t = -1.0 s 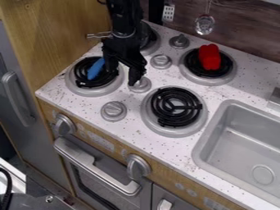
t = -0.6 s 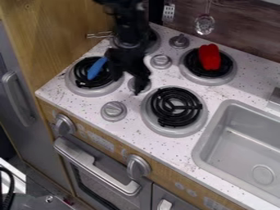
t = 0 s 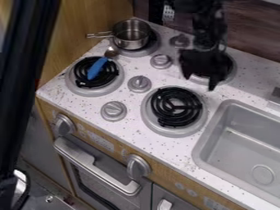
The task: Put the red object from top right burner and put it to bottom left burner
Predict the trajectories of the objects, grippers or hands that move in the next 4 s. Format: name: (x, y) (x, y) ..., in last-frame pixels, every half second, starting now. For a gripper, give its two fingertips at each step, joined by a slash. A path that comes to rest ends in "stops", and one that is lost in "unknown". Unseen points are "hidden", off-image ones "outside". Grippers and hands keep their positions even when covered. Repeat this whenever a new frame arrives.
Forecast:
red toy pepper: hidden (210, 57) (211, 57) (209, 58) (190, 59) (172, 60) (159, 82) (163, 92) (161, 94)
black robot gripper: (187, 78)/(211, 90) (194, 68)/(222, 76) (199, 66)/(224, 71) (195, 70)/(219, 75) (176, 71)/(200, 76) (158, 71)/(180, 77) (145, 92)/(166, 101) (148, 103)/(169, 113) (146, 105)/(168, 114)

